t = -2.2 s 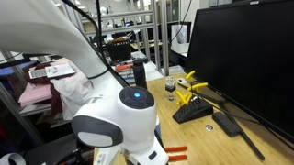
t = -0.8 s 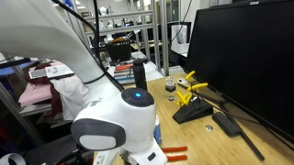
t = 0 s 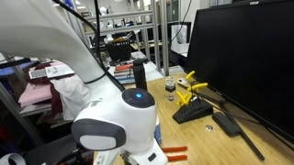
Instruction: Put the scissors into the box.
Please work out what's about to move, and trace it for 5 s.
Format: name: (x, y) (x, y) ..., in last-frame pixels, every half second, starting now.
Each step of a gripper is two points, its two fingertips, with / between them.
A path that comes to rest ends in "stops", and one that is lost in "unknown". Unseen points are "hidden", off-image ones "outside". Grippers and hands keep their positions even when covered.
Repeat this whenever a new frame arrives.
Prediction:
red-handled scissors: hidden hidden hidden hidden (166, 146) (184, 144) (204, 153) hidden hidden hidden hidden
black robot gripper: outside outside outside outside (148, 154)/(148, 145) (162, 154)/(161, 143) (177, 163)/(175, 152) outside outside outside outside

